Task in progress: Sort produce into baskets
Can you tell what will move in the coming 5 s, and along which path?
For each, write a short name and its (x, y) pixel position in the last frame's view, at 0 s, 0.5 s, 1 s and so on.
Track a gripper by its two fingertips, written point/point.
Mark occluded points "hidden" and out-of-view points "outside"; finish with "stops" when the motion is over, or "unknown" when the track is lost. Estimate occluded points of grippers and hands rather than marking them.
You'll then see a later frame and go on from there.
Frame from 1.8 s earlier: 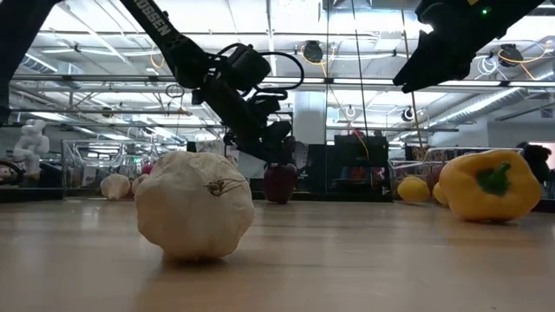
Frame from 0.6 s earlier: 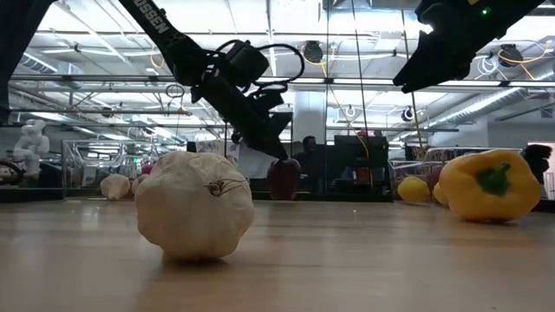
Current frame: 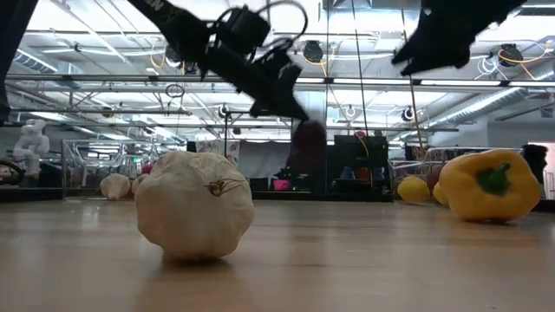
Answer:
dark red apple: (309, 143) (350, 70) (354, 112) (358, 154) (361, 187) stops
robot's left gripper: (308, 120)/(309, 119) (344, 49)/(344, 48) (373, 55)/(373, 55) (341, 111)/(341, 111) (335, 148)/(335, 148) (331, 159)/(331, 159) (299, 169)/(299, 169) (281, 160)/(281, 160) (289, 152)/(289, 152) stops
robot's right gripper: (392, 64)/(400, 75) outside/(396, 3) outside (410, 0)/(412, 19) (384, 60)/(395, 58) (381, 85)/(389, 82) (371, 142)/(376, 138) (371, 167)/(379, 160) (370, 174)/(383, 170) (363, 171)/(378, 170) (349, 170)/(366, 172)

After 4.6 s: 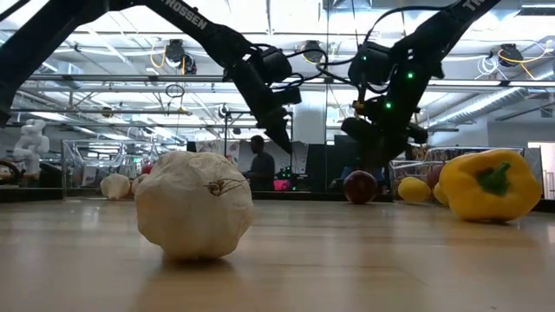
dark red apple: (360, 187) (361, 187) (362, 187) (362, 187) (361, 187) (359, 187) (357, 187) (355, 187) (351, 187) (348, 187) (344, 187)
robot's right gripper: (360, 170)/(376, 169) (348, 172)/(365, 174) (351, 189)/(368, 189) (351, 188)/(367, 188) (357, 182)/(372, 182) (356, 190)/(373, 190) (356, 192)/(373, 191) (355, 190)/(368, 189) (358, 191)/(367, 189) (358, 189)/(366, 187) (359, 197)/(360, 197)

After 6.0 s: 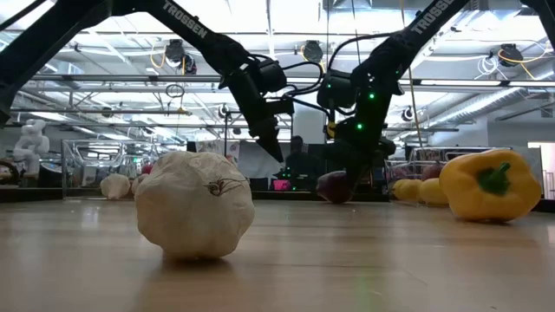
dark red apple: (336, 187) (325, 186) (327, 186) (325, 186) (324, 186) (321, 186) (319, 186) stops
robot's left gripper: (281, 161)/(281, 161) (277, 162)/(277, 162) (273, 170)/(273, 170) (276, 170)/(276, 170) (269, 178)/(269, 178) (275, 182)/(275, 182) (283, 178)/(283, 178) (282, 178)/(282, 178) (279, 180)/(279, 180) (285, 178)/(285, 178) (289, 180)/(289, 180)
robot's right gripper: (350, 189)/(350, 188) (348, 190)/(354, 187) (346, 191)/(351, 188) (354, 190)/(355, 183) (350, 187)/(350, 179) (343, 183)/(342, 176) (343, 180)/(341, 173) (338, 189)/(335, 181) (341, 189)/(341, 181) (332, 192)/(333, 186) (329, 192)/(329, 186)

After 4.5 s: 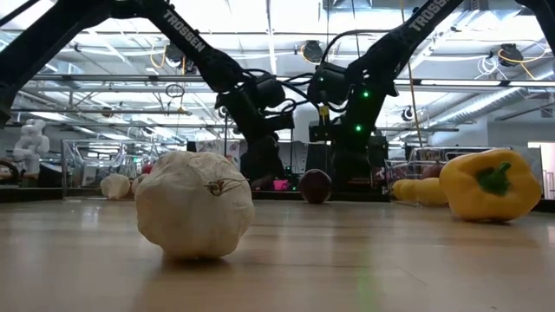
robot's left gripper: (285, 178)/(285, 178) (289, 180)/(289, 180) (286, 185)/(286, 185) (262, 191)/(262, 191) (279, 186)/(279, 186) (285, 182)/(285, 182) (286, 182)/(286, 182) (292, 183)/(292, 183) (297, 182)/(297, 182) stops

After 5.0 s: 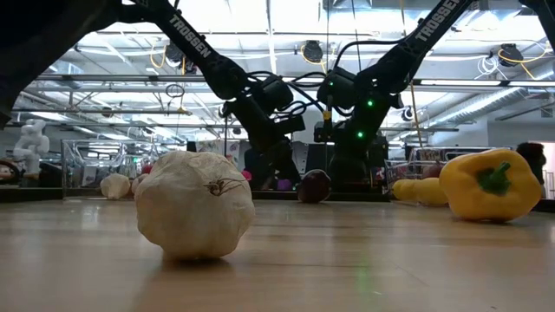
dark red apple: (314, 186) (315, 186) (330, 185) (362, 185) (363, 185) (363, 185) (373, 185) (375, 187) stops
robot's left gripper: (300, 181)/(300, 181) (300, 182)/(300, 182) (258, 168)/(258, 168) (248, 172)/(248, 172) (251, 171)/(251, 171) (252, 170)/(252, 170) (253, 170)/(253, 170) (255, 169)/(255, 169) (261, 167)/(261, 167) (281, 157)/(281, 157) (267, 163)/(267, 163)
robot's right gripper: (331, 187)/(331, 186) (331, 188)/(331, 188) (342, 171)/(342, 171) (367, 149)/(367, 149) (356, 148)/(356, 147) (357, 163)/(357, 161) (359, 171)/(359, 170) (361, 172)/(361, 172) (373, 177)/(372, 177) (374, 178)/(373, 176) (371, 183)/(377, 182)

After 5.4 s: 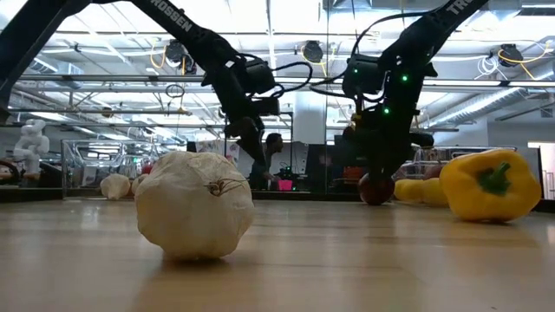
dark red apple: (376, 188) (373, 188) (369, 188) (368, 187) (366, 187) (367, 187) (367, 187) (367, 187) (361, 187) stops
robot's left gripper: (264, 165)/(264, 165) (264, 166)/(264, 166) (292, 147)/(292, 147) (295, 148)/(295, 148) (296, 157)/(296, 157) stops
robot's right gripper: (372, 182)/(383, 181) (377, 181)/(390, 178) (365, 178)/(377, 175) (369, 175)/(381, 172) (385, 184)/(396, 178) (375, 191)/(382, 187) (373, 189)/(381, 185) (377, 193)/(384, 189) (378, 197)/(383, 194) (373, 195)/(373, 195) (383, 198)/(383, 198)

